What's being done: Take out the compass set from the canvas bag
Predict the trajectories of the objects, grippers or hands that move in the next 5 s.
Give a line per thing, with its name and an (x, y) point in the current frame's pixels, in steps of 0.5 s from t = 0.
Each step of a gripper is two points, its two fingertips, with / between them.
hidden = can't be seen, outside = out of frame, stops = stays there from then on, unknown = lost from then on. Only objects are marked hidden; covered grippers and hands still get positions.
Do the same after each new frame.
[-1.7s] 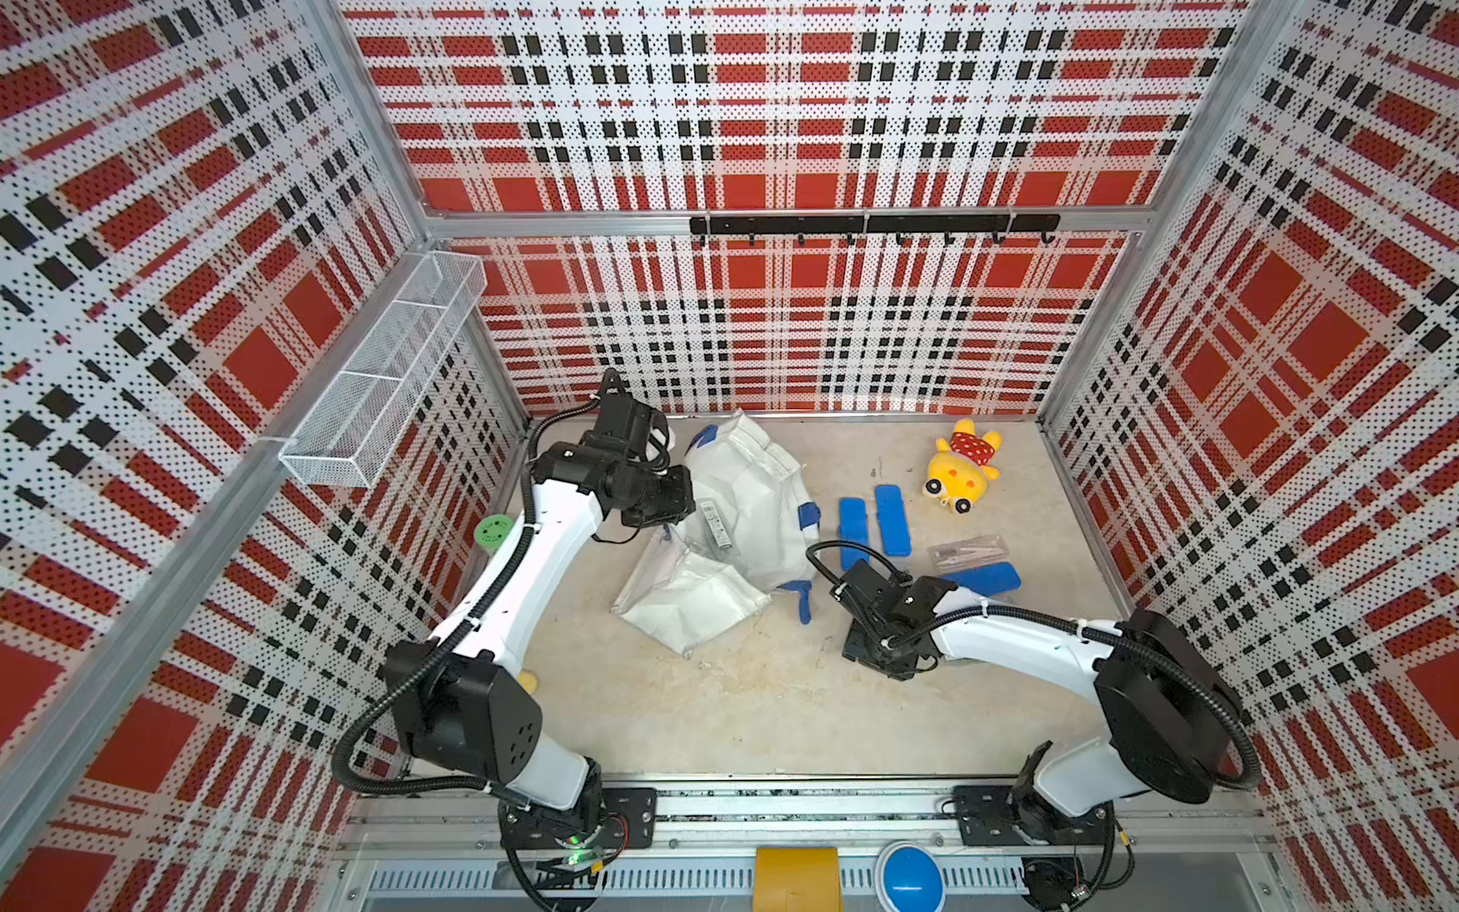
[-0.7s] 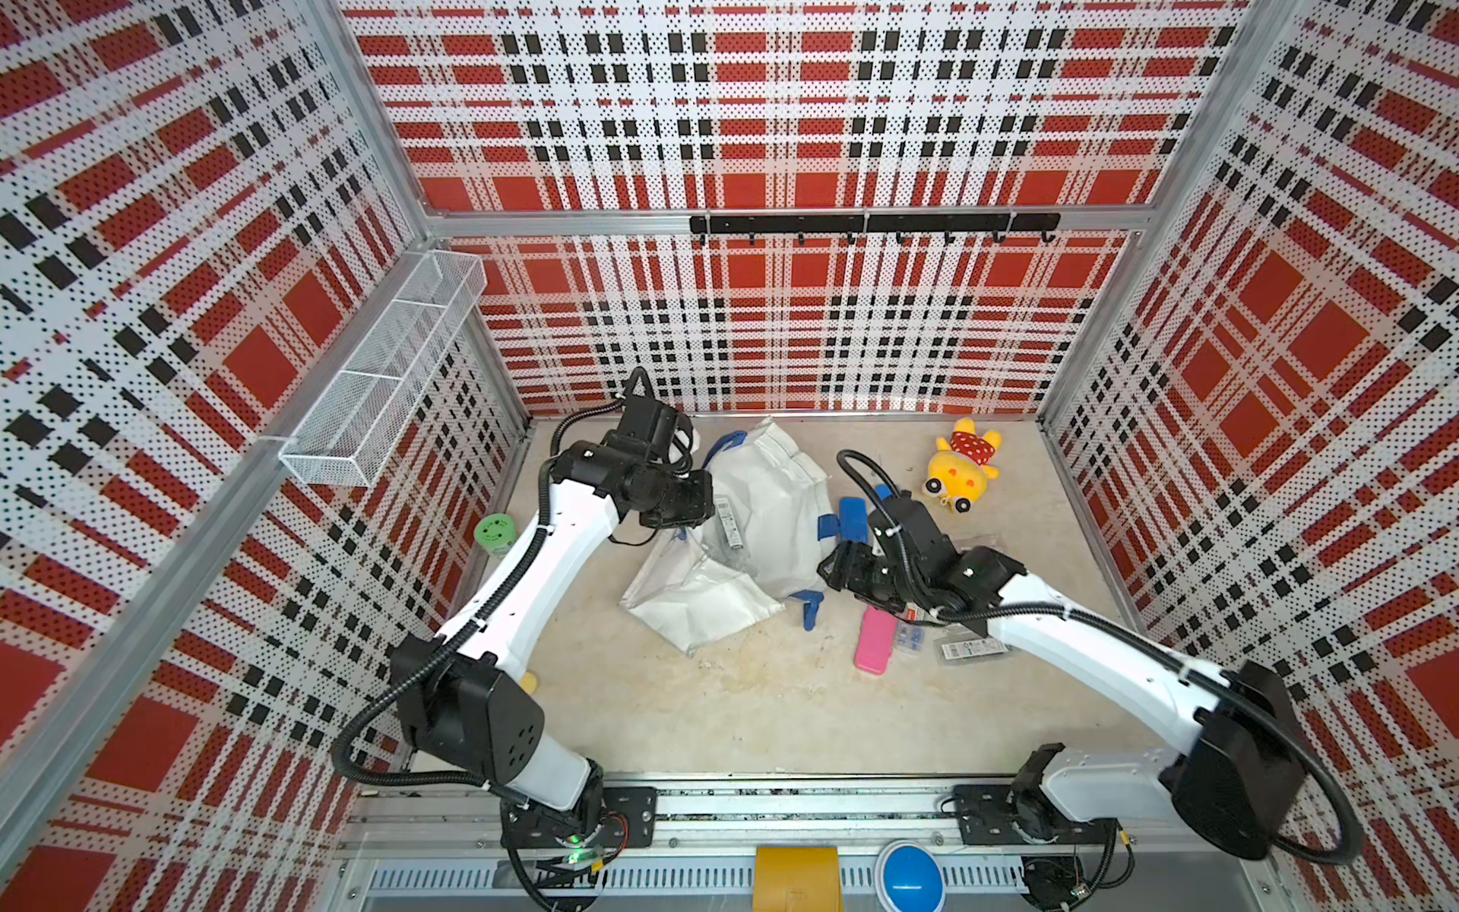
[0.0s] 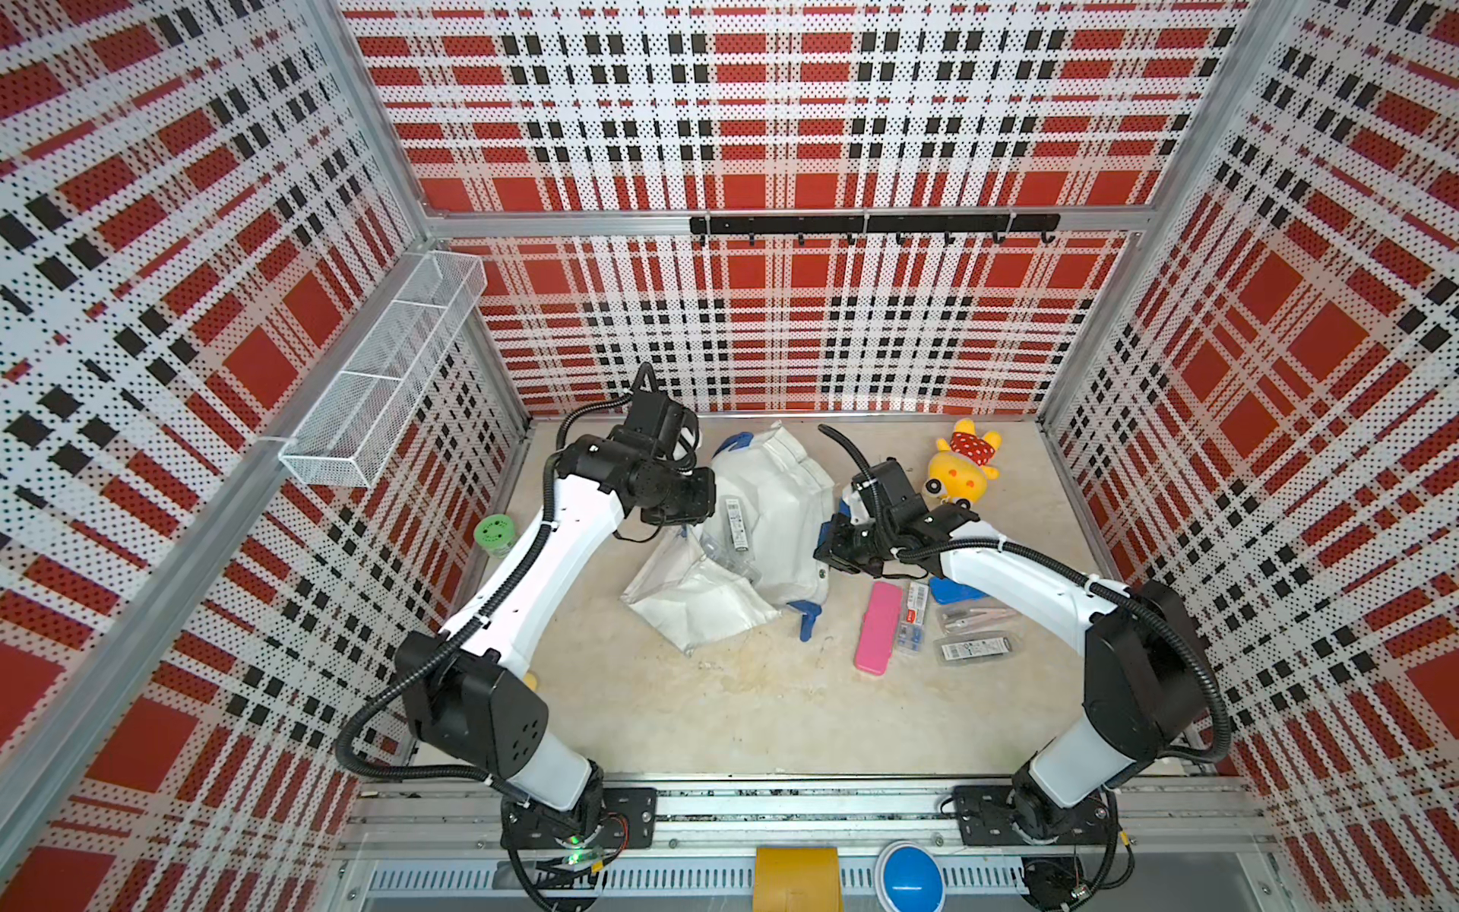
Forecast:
white canvas bag with blue handles: (734, 540) (744, 557) (755, 575) (751, 575) (751, 577) (753, 580) (756, 581) (751, 581) (746, 576) (738, 556) (711, 543)
clear compass case with blue insert: hidden hidden (739, 593) (745, 591) (749, 595) (751, 592) (747, 590) (749, 586) (781, 579) (865, 551) (876, 592)
clear plastic compass case: (716, 545) (724, 560) (732, 575) (738, 573) (741, 574) (743, 575) (740, 583) (736, 580) (728, 574) (705, 563) (672, 554)
clear compass case with grey label: (736, 524) (758, 540) (780, 556) (778, 554) hidden hidden hidden hidden hidden (745, 538) (714, 531)
clear bluish compass case: hidden hidden (729, 568) (736, 566) (736, 568) hidden hidden (731, 576) (721, 569) (696, 558) (666, 554)
robot's left gripper: (710, 509)/(715, 509) (726, 504)/(731, 504) (735, 524)/(740, 524) (738, 523)/(743, 523) (739, 524)/(744, 524) (747, 531)/(752, 531) (745, 542)/(750, 542) (732, 534)/(737, 533) (728, 532)/(732, 531) (696, 522)/(700, 521) (661, 522)/(666, 521)
robot's right gripper: (813, 555)/(814, 556) (766, 586)/(767, 586) (813, 591)/(833, 597) (780, 580)/(791, 583) (749, 597)/(768, 611) (740, 592)/(763, 619) (741, 587)/(754, 606) (743, 573)/(760, 590) (778, 536)/(800, 548) (871, 500)/(893, 512) (873, 550)/(897, 558)

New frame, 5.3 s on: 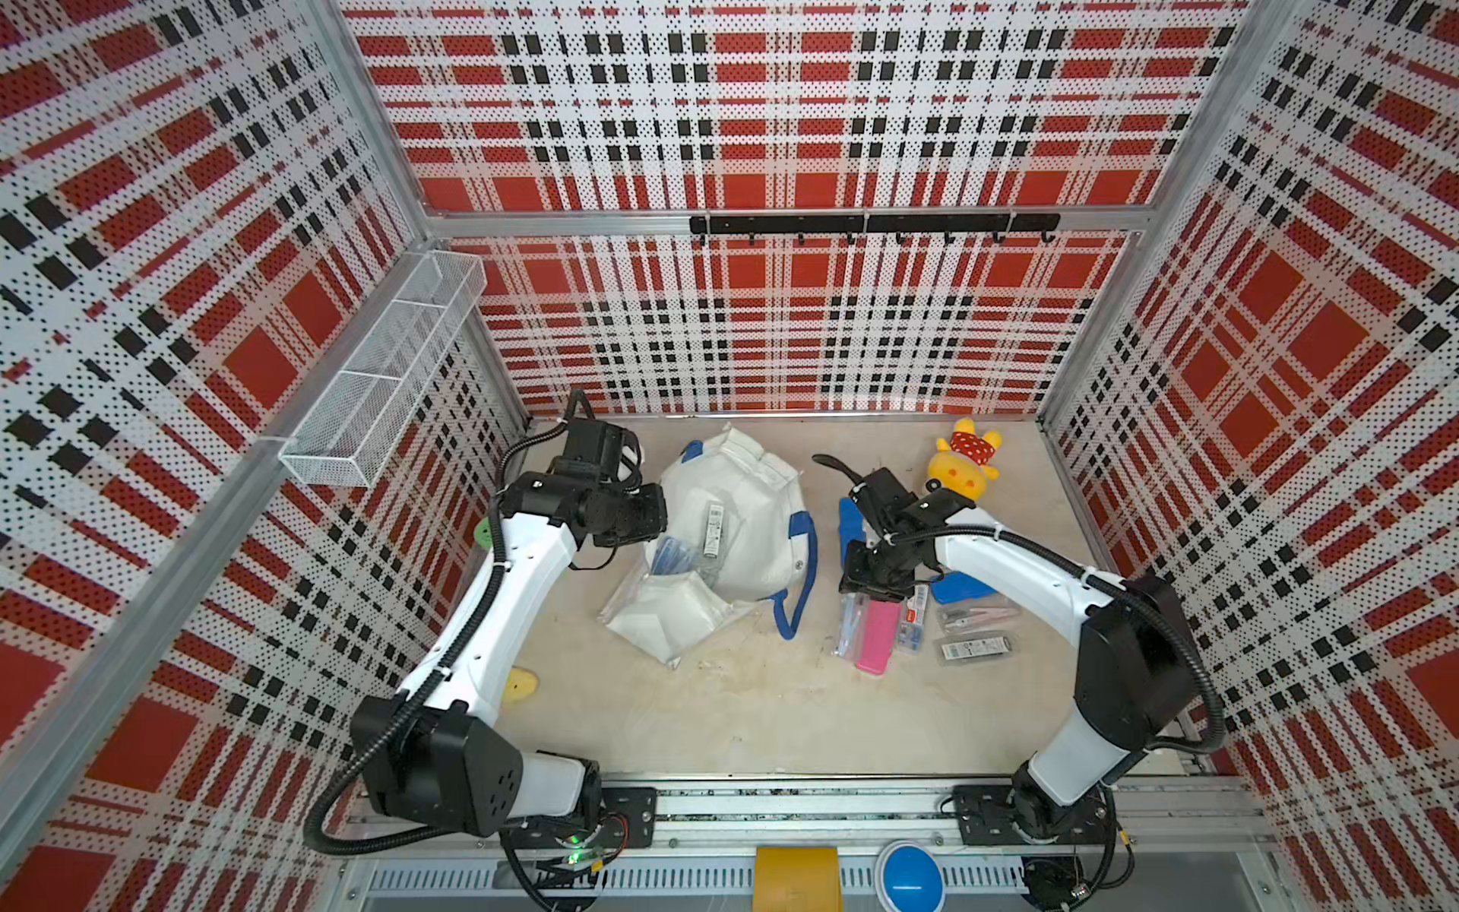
white canvas bag with blue handles: (711, 543) (714, 543) (716, 545) (718, 545) (721, 545) (730, 549) (753, 560) (776, 572) (779, 578) stops
clear plastic compass case: (672, 554) (672, 554) (679, 556) (689, 556) (695, 557) (710, 561) (731, 564) (753, 568) (760, 578) stops
clear compass case with grey label: (714, 531) (714, 531) (714, 531) (716, 532) (719, 534) (747, 539) (771, 545) (796, 551) hidden hidden hidden
clear bluish compass case: (666, 554) (666, 554) (675, 554) (684, 554) hidden (700, 554) (722, 556) (744, 558) hidden hidden hidden
robot's left gripper: (661, 523)/(666, 521) (663, 523)/(668, 522) (675, 524)/(679, 523) (686, 521)/(691, 520) (694, 523)/(699, 523) (698, 513)/(703, 512) (739, 508)/(744, 508) (751, 513)/(756, 513) (754, 522)/(759, 522) (763, 530)/(768, 530) (762, 538)/(766, 538)
robot's right gripper: (841, 589)/(865, 596) (831, 605)/(855, 612) (835, 594)/(868, 605) (830, 549)/(865, 560) (798, 561)/(812, 565) (785, 559)/(786, 559) (781, 605)/(789, 607) (815, 556)/(834, 561) (765, 581)/(783, 593) (761, 594)/(784, 618) (750, 587)/(770, 614)

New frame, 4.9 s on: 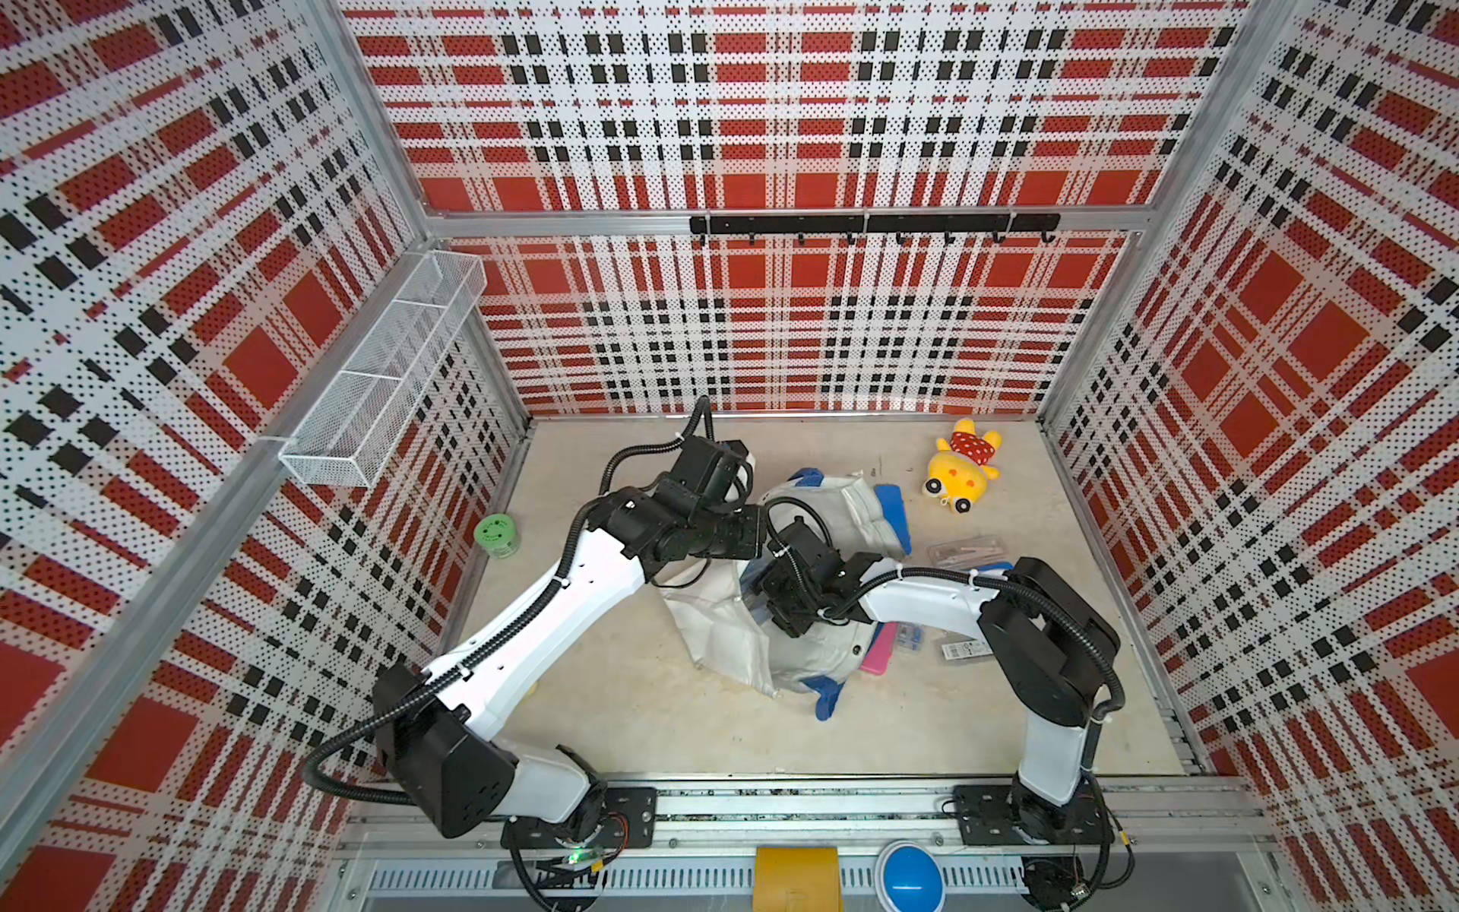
white canvas bag with blue handles: (784, 586) (776, 581) (767, 579) (765, 572) (768, 564) (770, 560) (769, 561) (767, 556) (775, 551) (777, 549) (766, 539)
clear plastic compass case: (759, 588) (753, 587) (747, 582) hidden hidden hidden (761, 575) hidden (764, 565) stops
robot's left gripper: (762, 536)/(766, 537) (755, 541)/(760, 541) (729, 533)/(734, 532) (735, 531)/(739, 530) (735, 507)/(740, 506) (748, 522)/(753, 522) (753, 526)/(758, 527) (764, 513)/(769, 516) (755, 514)/(759, 516) (757, 514)/(761, 516) (727, 495)/(762, 503)
robot's right gripper: (750, 588)/(773, 616) (744, 581)/(754, 594) (752, 548)/(759, 555) (751, 562)/(774, 582) (698, 574)/(722, 596) (740, 552)/(765, 575) (764, 559)/(791, 576) (754, 557)/(776, 575) (814, 520)/(841, 536) (873, 522)/(898, 535) (859, 510)/(859, 511)

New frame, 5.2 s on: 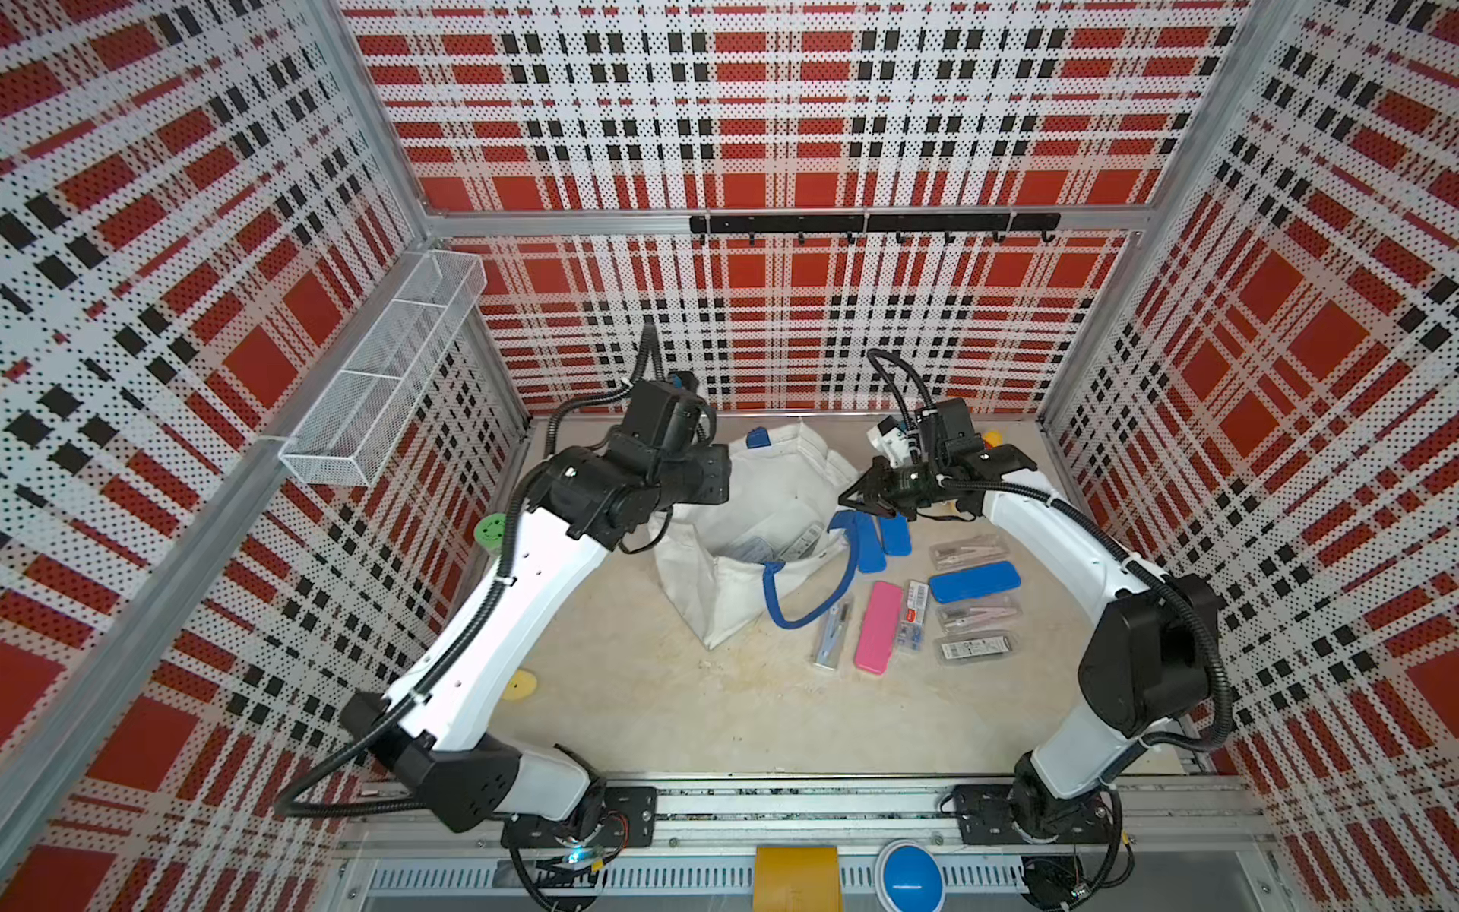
white canvas bag with blue handles: (759, 531) (764, 534) (770, 538) (772, 538) (766, 534) (775, 549) (768, 557) (762, 562) (762, 564) stops
clear compass case with grey label: (798, 545) (800, 549) (800, 549) (800, 549) (789, 549) (766, 546) (766, 547) hidden hidden hidden hidden
robot's left gripper: (692, 468)/(730, 469) (668, 591)/(699, 572) (688, 559)/(723, 527) (720, 563)/(730, 554) (730, 515)/(732, 514) (713, 607)/(716, 606) (729, 634)/(732, 633) (744, 645)/(746, 645) (743, 650)/(745, 650) (747, 654)/(749, 654) (743, 664)/(745, 664)
robot's right gripper: (840, 501)/(840, 502) (835, 520)/(836, 520) (837, 531)/(838, 532) (840, 537)/(841, 538) (826, 506)/(826, 507) (825, 546)/(825, 546) (861, 523)/(874, 529) (797, 591)/(802, 594) (746, 591)/(761, 610) (723, 582)/(741, 609) (715, 576)/(726, 597)

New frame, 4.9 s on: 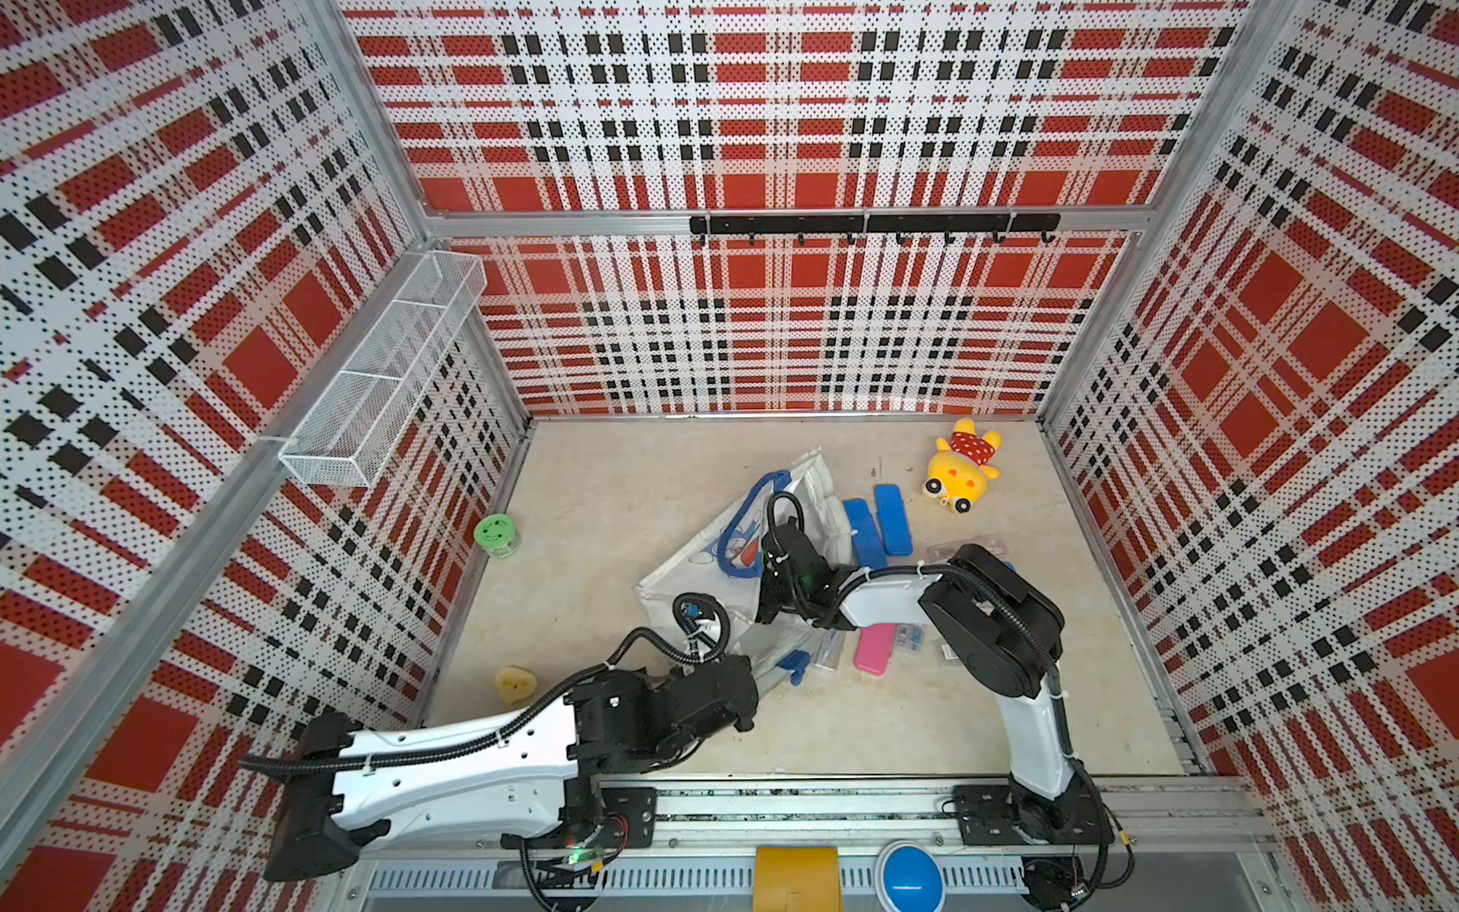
clear plastic compass case: hidden hidden (762, 578) (849, 529) (866, 534) (840, 545) (836, 547) (832, 547) hidden hidden hidden
robot's left gripper: (746, 665)/(749, 665) (732, 655)/(735, 655) (734, 641)/(736, 641) (730, 628)/(733, 627) (725, 624)/(727, 623) (724, 625)/(726, 624) (725, 627)/(728, 626) (728, 630)/(731, 629) (734, 635)/(736, 635) (742, 639)/(745, 638) (751, 650)/(753, 650)
robot's right gripper: (715, 576)/(727, 597) (712, 572)/(725, 591) (749, 558)/(765, 576) (845, 497)/(862, 512) (873, 501)/(894, 509) (823, 523)/(844, 526) (823, 524)/(845, 526) (836, 492)/(860, 496) (811, 541)/(820, 546) (759, 573)/(767, 581) (736, 579)/(755, 599)

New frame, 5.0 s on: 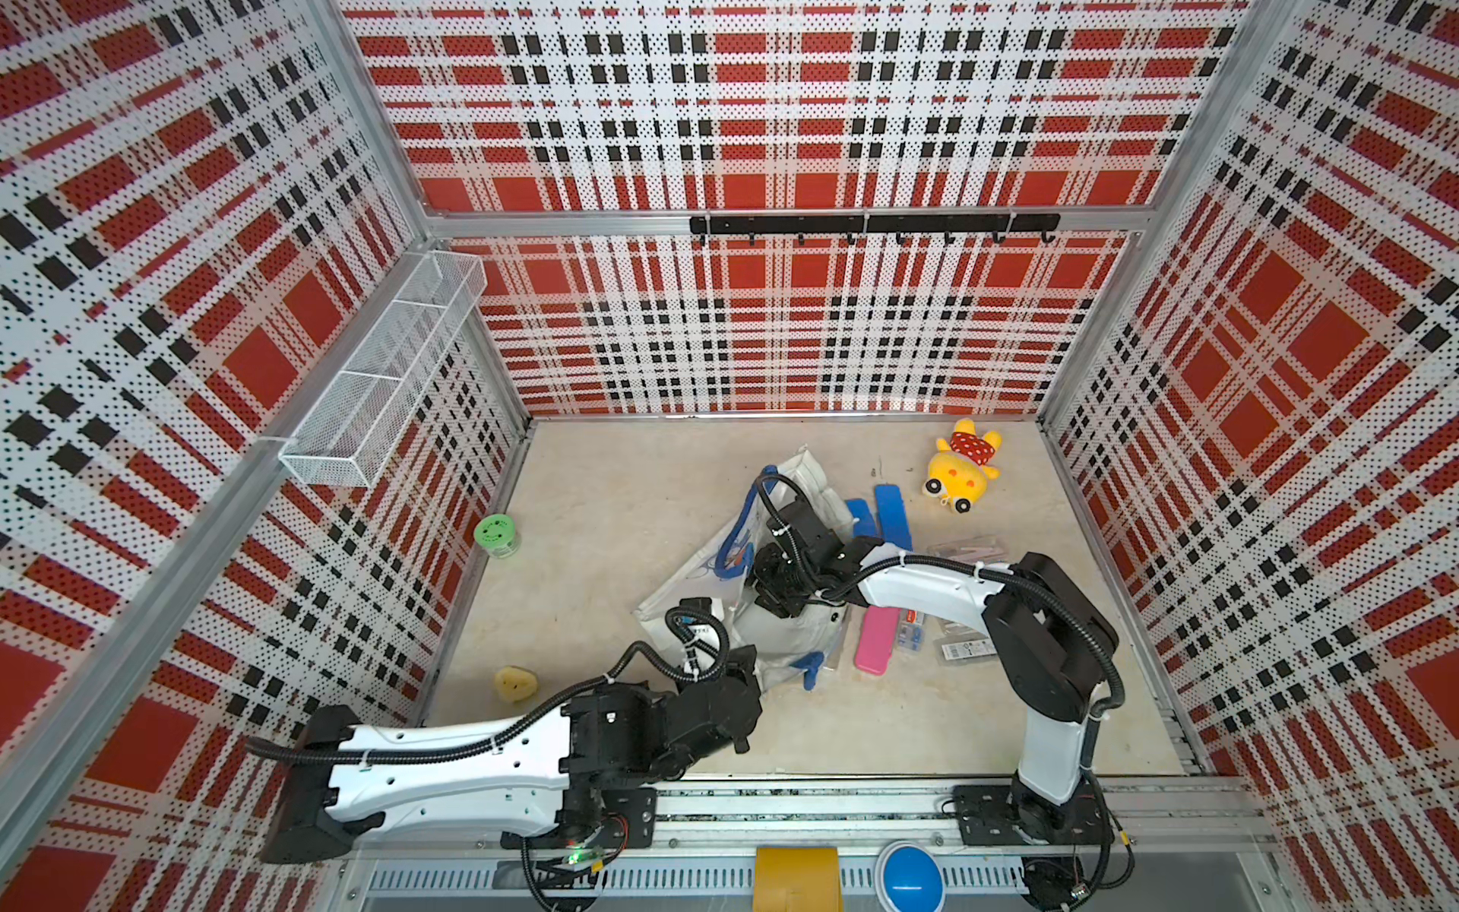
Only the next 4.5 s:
white canvas bag with blue handles: (759, 575) (764, 581) (761, 584) (761, 584) (770, 565) (709, 554) (647, 543) (634, 547) (643, 543) (675, 539)
clear compass case with grey label: hidden hidden hidden hidden (764, 506) (802, 496) (841, 486) (798, 531) (800, 556) (800, 556)
clear bluish compass case: hidden hidden hidden hidden (736, 588) (682, 585) (627, 581) (631, 577) (643, 575) (661, 573)
robot's left gripper: (751, 650)/(753, 650) (754, 669)/(757, 669) (751, 670)/(753, 670) (744, 663)/(746, 663) (722, 635)/(724, 635) (689, 608)/(691, 607) (609, 597)/(611, 596) (606, 603)/(608, 601) (628, 606)/(631, 605) (668, 617)/(670, 616)
robot's right gripper: (736, 579)/(755, 599) (732, 573)/(754, 599) (737, 573)/(745, 583) (737, 574)/(743, 581) (746, 526)/(753, 532) (825, 470)/(830, 475) (834, 522)/(839, 526) (790, 556)/(796, 560) (800, 565)/(817, 578) (755, 469)/(778, 481)

